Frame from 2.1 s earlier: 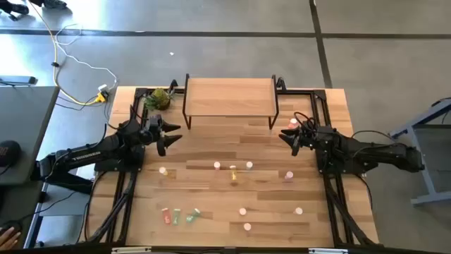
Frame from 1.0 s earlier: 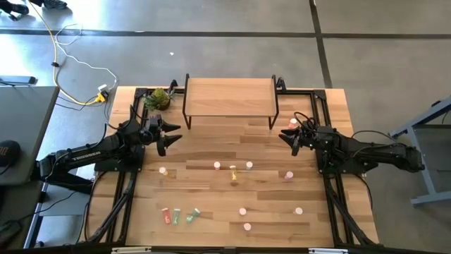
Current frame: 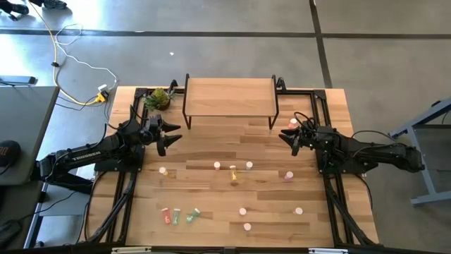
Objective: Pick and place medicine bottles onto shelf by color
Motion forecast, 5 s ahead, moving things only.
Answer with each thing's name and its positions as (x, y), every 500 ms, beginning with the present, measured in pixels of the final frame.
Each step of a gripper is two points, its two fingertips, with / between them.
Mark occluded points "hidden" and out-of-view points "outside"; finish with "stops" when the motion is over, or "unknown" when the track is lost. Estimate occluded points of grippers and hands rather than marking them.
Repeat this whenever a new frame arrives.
robot's right gripper: (278, 135)/(280, 131) (278, 135)/(280, 131) (278, 135)/(280, 131) (278, 135)/(281, 131) (279, 130)/(280, 128) (287, 118)/(288, 115) (282, 120)/(284, 114) (268, 137)/(268, 130) (258, 156)/(258, 148) (250, 165)/(250, 156) (248, 169)/(247, 160)

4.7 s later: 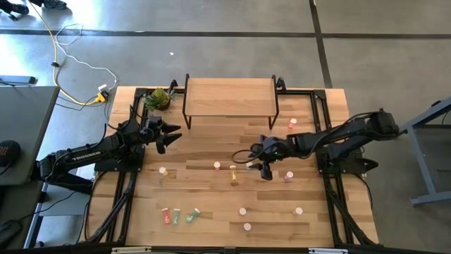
teal medicine bottle: (249, 167) (249, 167) (249, 167) (249, 167) (238, 156) (232, 131) (241, 102) (255, 83) (265, 85) stops
robot's right gripper: (248, 167)/(248, 158) (248, 170)/(247, 161) (248, 170)/(248, 162) (248, 168)/(248, 163) (236, 159)/(237, 154) (230, 127)/(232, 123) (238, 100)/(240, 96) (253, 78)/(255, 74) (262, 87)/(265, 83) stops

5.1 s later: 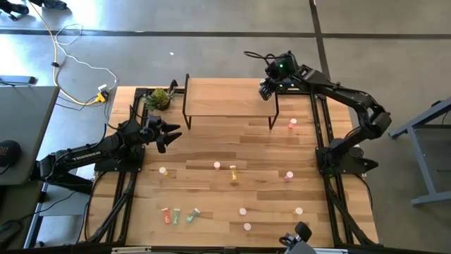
robot's left gripper: (181, 127)/(183, 134) (181, 127)/(183, 134) (181, 127)/(183, 134) (181, 126)/(183, 133) (181, 126)/(181, 132) (173, 122)/(173, 130) (165, 138)/(166, 147) (164, 151)/(164, 161) (163, 162)/(162, 172) (162, 165)/(162, 176) (161, 165)/(163, 176)

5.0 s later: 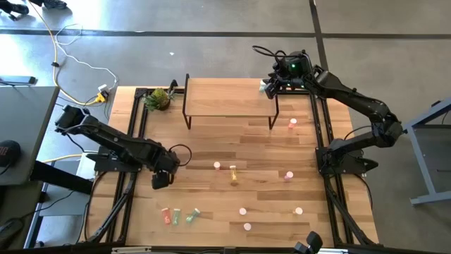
yellow medicine bottle: hidden hidden hidden hidden hidden (193, 105) (190, 75) (196, 78) hidden hidden hidden
robot's left gripper: (161, 165)/(163, 176) (162, 166)/(164, 174) (163, 168)/(163, 173) (170, 169)/(171, 174) (187, 144)/(189, 148) (187, 99)/(190, 103) (184, 68)/(187, 72) (192, 69)/(195, 74) (195, 80)/(197, 84) (195, 86)/(196, 90) (195, 86)/(197, 91)

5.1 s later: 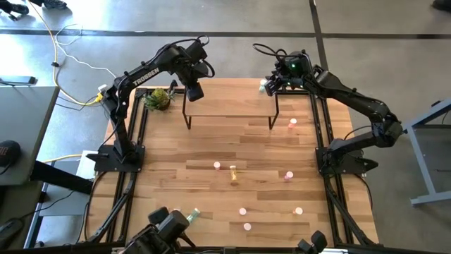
robot's left gripper: (195, 86)/(197, 91) (195, 86)/(197, 91) (196, 85)/(198, 91) (194, 84)/(197, 89) (193, 82)/(195, 88) (197, 83)/(199, 89) (204, 91)/(206, 97) (209, 94)/(211, 99) stops
robot's right gripper: (266, 77)/(271, 73) (266, 77)/(271, 73) (266, 77)/(271, 73) (266, 77)/(271, 73) (272, 75)/(278, 72) (285, 92)/(291, 91) (290, 112)/(297, 112) (292, 118)/(299, 117) (296, 113)/(303, 116) (295, 114)/(302, 116) (291, 114)/(300, 118)

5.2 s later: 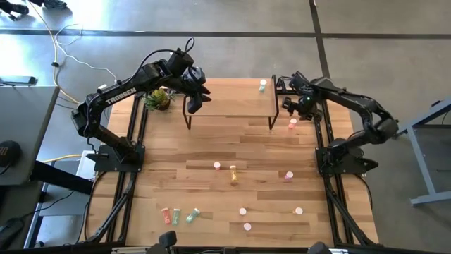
coral pink medicine bottle: (292, 123) (292, 123) (292, 123) (292, 123) (292, 123) (294, 116) (294, 96) (293, 80) (269, 51) (262, 51) (250, 51)
robot's right gripper: (290, 117)/(298, 120) (290, 119)/(298, 122) (291, 120)/(297, 122) (289, 121)/(296, 124) (291, 121)/(295, 123) (292, 118)/(296, 119) (295, 96)/(299, 97) (294, 69)/(299, 70) (281, 53)/(286, 53) (263, 53)/(267, 53) (253, 55)/(257, 54)

